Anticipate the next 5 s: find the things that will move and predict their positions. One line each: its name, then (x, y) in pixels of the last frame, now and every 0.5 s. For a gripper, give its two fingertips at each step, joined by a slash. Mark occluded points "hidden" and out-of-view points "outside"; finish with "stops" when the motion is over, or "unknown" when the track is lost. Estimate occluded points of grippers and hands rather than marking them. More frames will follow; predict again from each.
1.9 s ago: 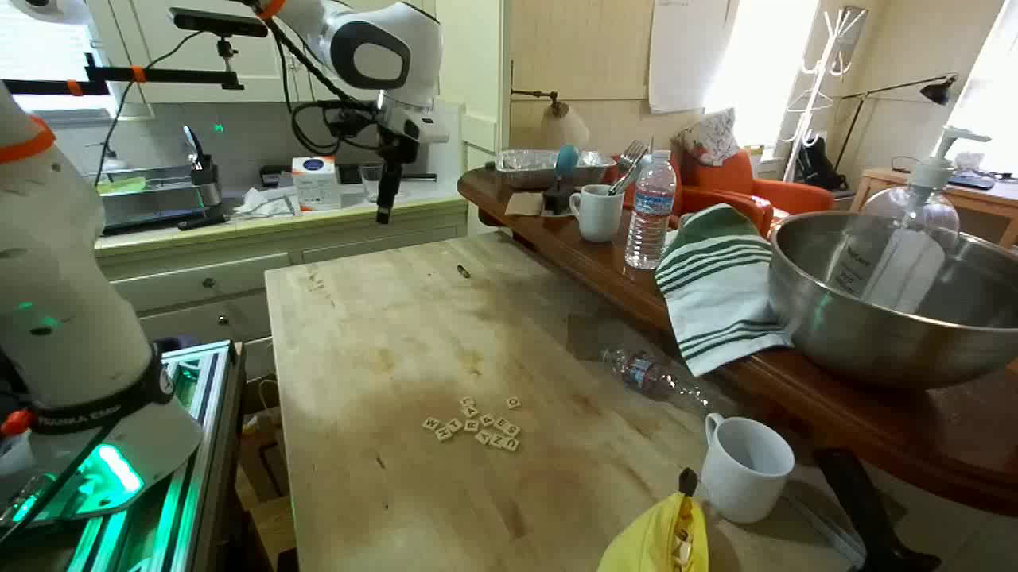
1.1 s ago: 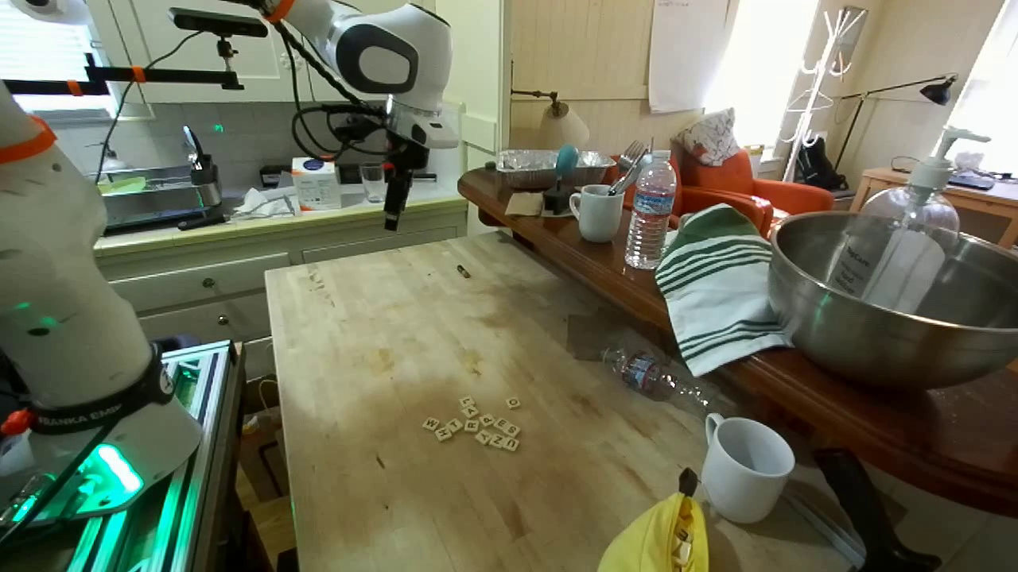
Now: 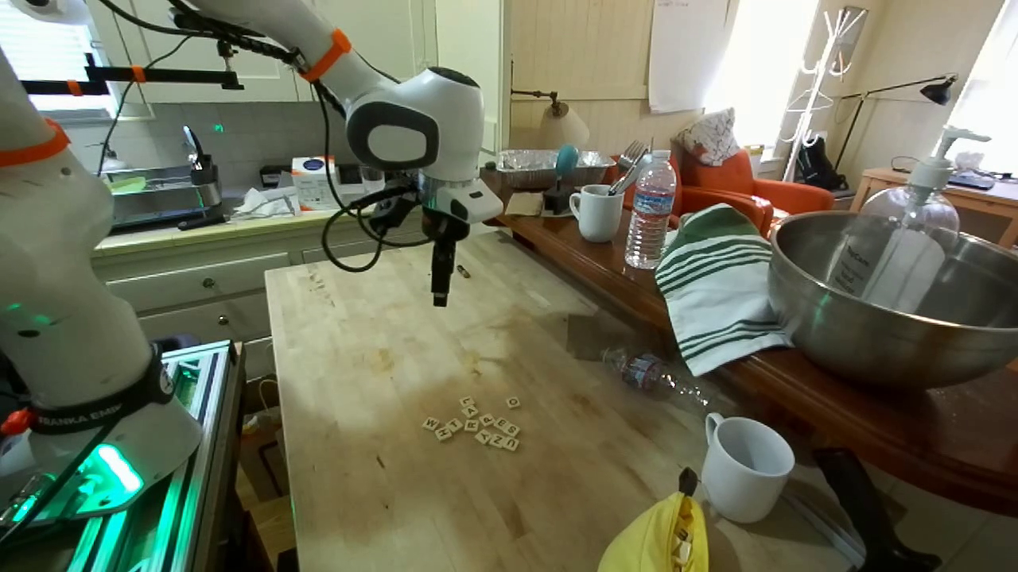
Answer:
gripper: (441, 305)/(445, 276) (448, 338)/(444, 310) (449, 340)/(445, 311) (463, 349)/(440, 322) (472, 368)/(441, 341) (472, 369)/(441, 343) (474, 372)/(450, 355) (469, 384)/(464, 380) (469, 392)/(469, 392) stops

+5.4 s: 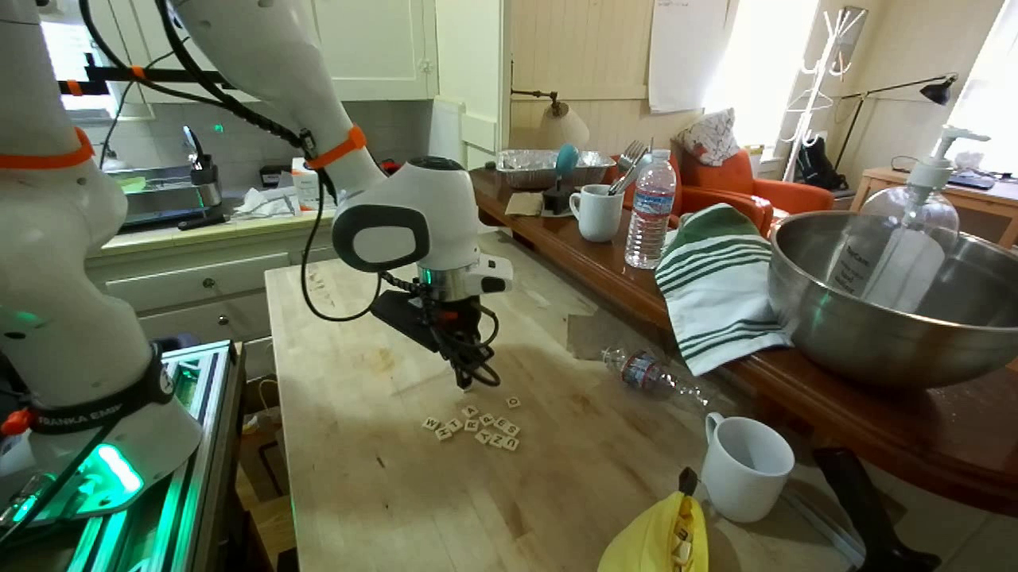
cream letter tile: (466, 389) (464, 372) (464, 362) (464, 361) hidden hidden hidden hidden hidden hidden hidden
cream letter tile: (469, 411) (469, 411) (469, 411) (469, 411) (469, 411) (469, 411) (469, 411) (469, 411) (472, 411) (472, 403) (468, 391)
gripper: (465, 385)/(465, 385) (462, 363)/(461, 363) (463, 358)/(462, 358) (471, 354)/(471, 354) (472, 369)/(472, 369) (464, 399)/(463, 399) (475, 404)/(474, 403) (472, 413)/(471, 413) (474, 413)/(473, 413) (472, 399)/(472, 399) (463, 386)/(462, 386)

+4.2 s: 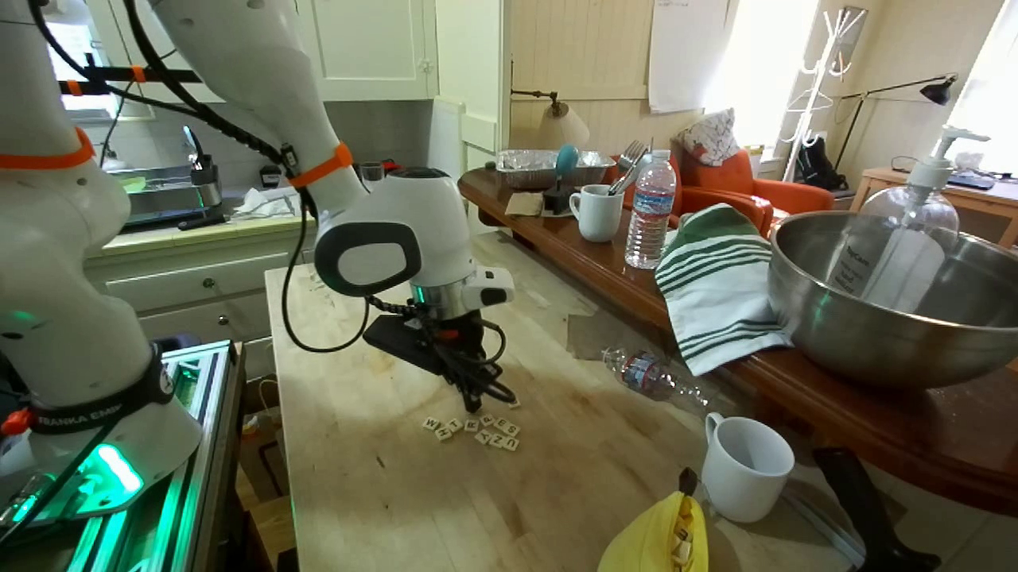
cream letter tile: (474, 410) (470, 398) (467, 386) (466, 379) (468, 375) stops
gripper: (475, 409)/(474, 409) (468, 393)/(467, 393) (463, 384)/(463, 383) (465, 379)/(465, 379) (466, 375)/(466, 374) (468, 371)/(468, 371) (468, 370)/(468, 369) (472, 364)/(472, 363) (479, 368)/(479, 368) stops

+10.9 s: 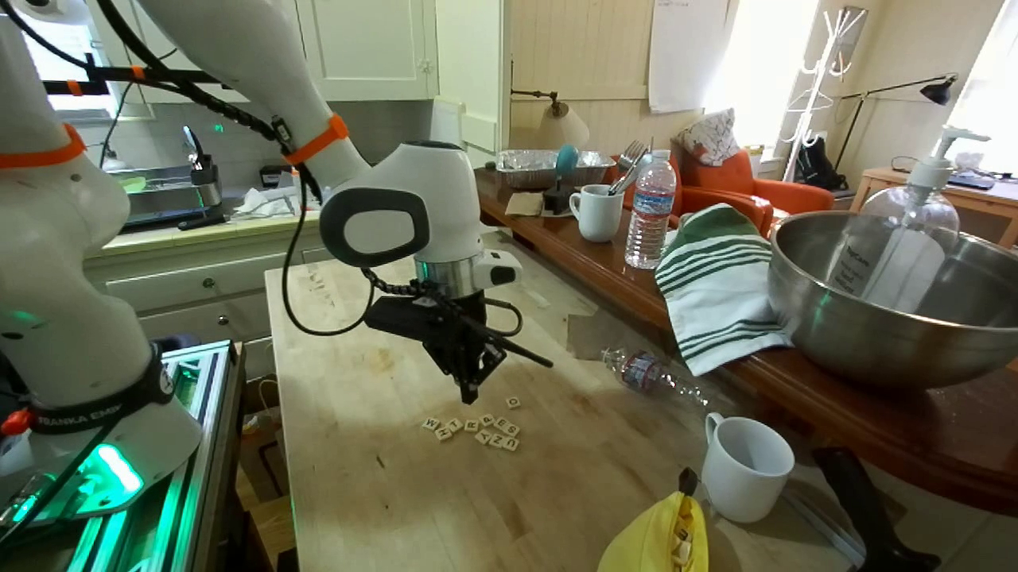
cream letter tile: (471, 426) (471, 426) (471, 426) (471, 426) (471, 426) hidden (470, 424) (465, 411) (466, 401) (462, 394) (463, 390)
gripper: (471, 400)/(471, 400) (480, 413)/(480, 413) (469, 425)/(469, 425) (470, 431)/(469, 431) (473, 431)/(473, 431) (475, 431)/(474, 431) (473, 427)/(473, 427) (464, 412)/(464, 412) (465, 403)/(465, 403) (459, 395)/(459, 395) (456, 390)/(456, 390)

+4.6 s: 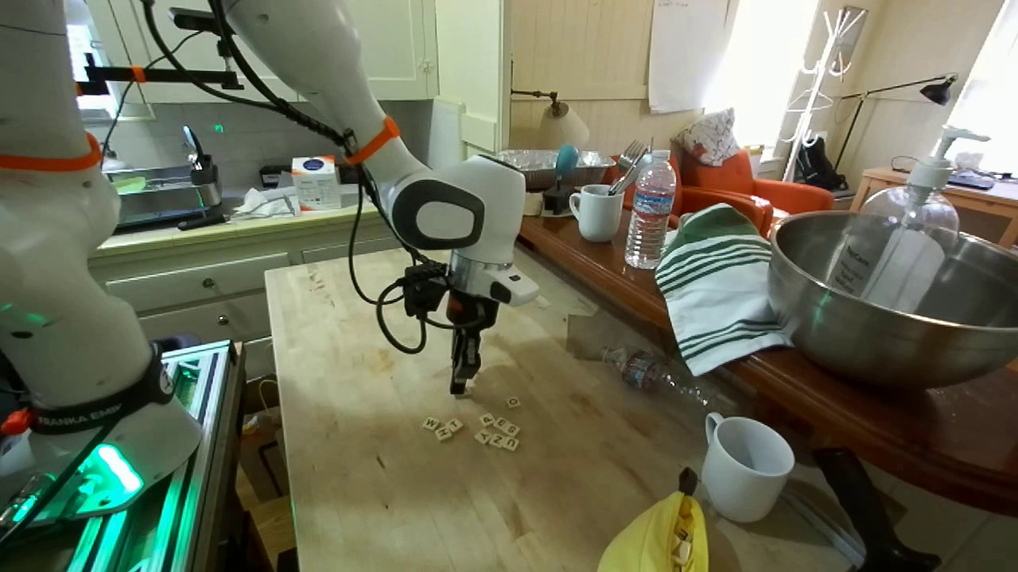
cream letter tile: (461, 392) (463, 389) (464, 388) (464, 388) (464, 388) (464, 388) (464, 388) (467, 386) (471, 383) stops
gripper: (457, 393)/(457, 393) (458, 388)/(458, 388) (468, 382)/(468, 382) (480, 383)/(480, 382) (473, 387)/(473, 386) (471, 387)/(471, 387) (471, 387)/(471, 387) (472, 386)/(472, 386) (476, 383)/(475, 383) (478, 379)/(478, 379) (479, 376)/(479, 375)

